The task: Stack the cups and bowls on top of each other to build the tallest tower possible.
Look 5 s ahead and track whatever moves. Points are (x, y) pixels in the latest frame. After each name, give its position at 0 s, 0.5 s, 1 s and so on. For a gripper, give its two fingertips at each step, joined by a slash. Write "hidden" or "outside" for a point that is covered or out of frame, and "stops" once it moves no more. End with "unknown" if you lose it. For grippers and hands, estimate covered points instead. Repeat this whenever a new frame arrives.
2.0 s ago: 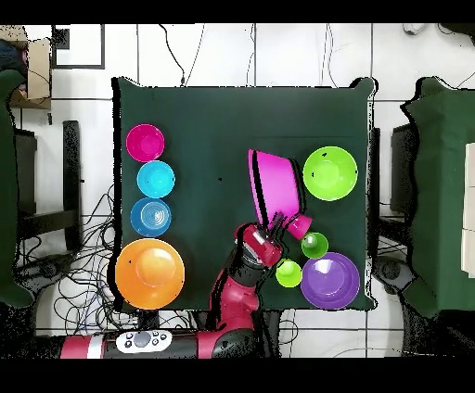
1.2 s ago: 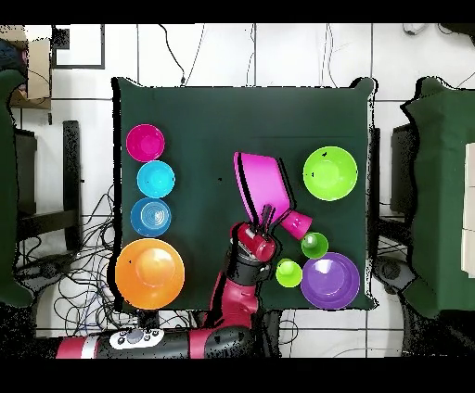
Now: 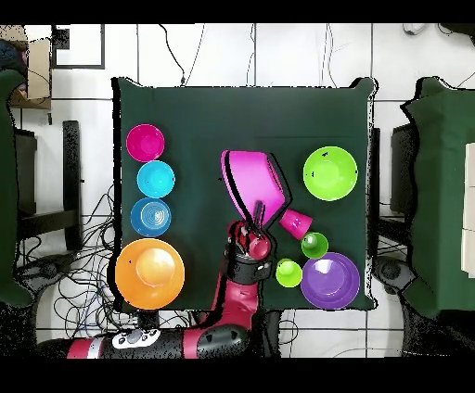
large magenta bowl: (252, 187) (255, 189) (249, 186) (258, 190) (272, 191) (267, 191) (264, 193) (270, 193) (278, 193) (280, 193) (276, 190)
gripper: (258, 201)/(258, 201) (259, 201)/(259, 201) (253, 212)/(253, 212) (261, 216)/(261, 216) (274, 215)/(274, 215) (270, 216)/(270, 216) (265, 220)/(265, 220) (270, 218)/(270, 218) (281, 218)/(281, 218) stops

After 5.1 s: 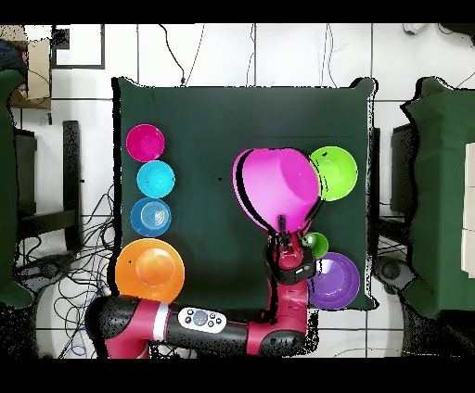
large magenta bowl: (276, 190) (275, 188) (276, 187) (268, 204) (236, 221) (208, 194) (217, 192) (208, 202) (214, 202) stops
pink cup: (296, 224) (296, 224) (296, 224) hidden (310, 218) (344, 227) (376, 227) hidden hidden hidden (359, 308)
small light blue bowl: (156, 179) (156, 179) (156, 179) (156, 179) (156, 179) (146, 179) stops
gripper: (281, 214)/(281, 214) (280, 213)/(280, 213) (281, 213)/(281, 213) (280, 208)/(282, 218) (279, 206)/(282, 221) (279, 205)/(283, 220) (281, 203)/(284, 217) (280, 190)/(284, 197) (277, 187)/(283, 190) (272, 181)/(281, 182) (269, 178)/(278, 177)

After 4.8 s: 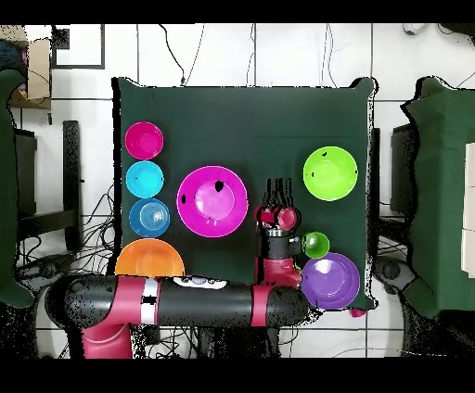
pink cup: (358, 309) (361, 308) (364, 307) stops
gripper: (271, 179)/(280, 179) (267, 177)/(276, 175) (262, 177)/(272, 174) (257, 182)/(268, 178) (250, 190)/(263, 185) (245, 190)/(258, 186) (240, 191)/(253, 186) (239, 194)/(252, 190) (241, 197)/(254, 193) (239, 197)/(251, 193) (237, 197)/(249, 193)

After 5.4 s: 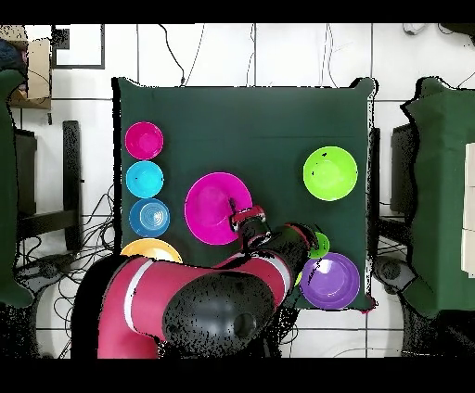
large magenta bowl: (218, 208) (219, 208) (217, 205) (215, 202) (213, 196) (213, 192) (218, 196) (225, 204) (236, 200) (238, 175) (248, 160)
gripper: (234, 199)/(247, 195) (234, 199)/(247, 195) (235, 197)/(245, 194) (236, 196)/(244, 193) (239, 193)/(243, 192) (244, 194)/(244, 194) (249, 198)/(250, 198) (258, 200)/(258, 200) (268, 191)/(268, 191) (272, 168)/(272, 168) (284, 159)/(284, 159)

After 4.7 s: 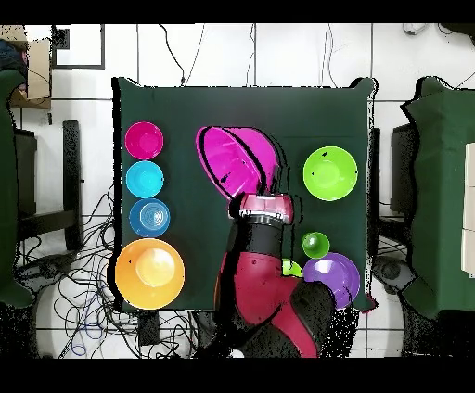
large magenta bowl: (237, 162) (255, 159) (267, 159) (272, 164) (277, 166) (282, 167) (284, 171) (279, 172) (268, 173) (269, 176) (273, 185)
gripper: (272, 166)/(272, 166) (287, 160)/(287, 160) (297, 168)/(297, 168) (296, 175)/(296, 175) (300, 178)/(300, 178) (304, 179)/(304, 179) (304, 185)/(304, 185) (298, 189)/(298, 189) (288, 191)/(288, 191) (288, 198)/(288, 198) (292, 209)/(292, 209)

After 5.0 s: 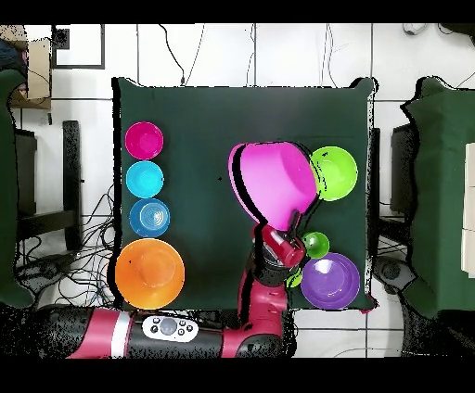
large magenta bowl: (273, 185) (283, 194) (291, 202) (290, 206) (294, 205) (302, 205) (295, 204) (288, 205) (286, 208) (287, 212) (284, 214)
gripper: (292, 209)/(292, 209) (302, 222)/(302, 222) (308, 231)/(308, 231) (306, 235)/(306, 235) (311, 232)/(311, 232) (319, 229)/(319, 229) (310, 227)/(310, 227) (299, 231)/(299, 231) (302, 238)/(302, 238) (300, 243)/(300, 243) (295, 246)/(295, 246)

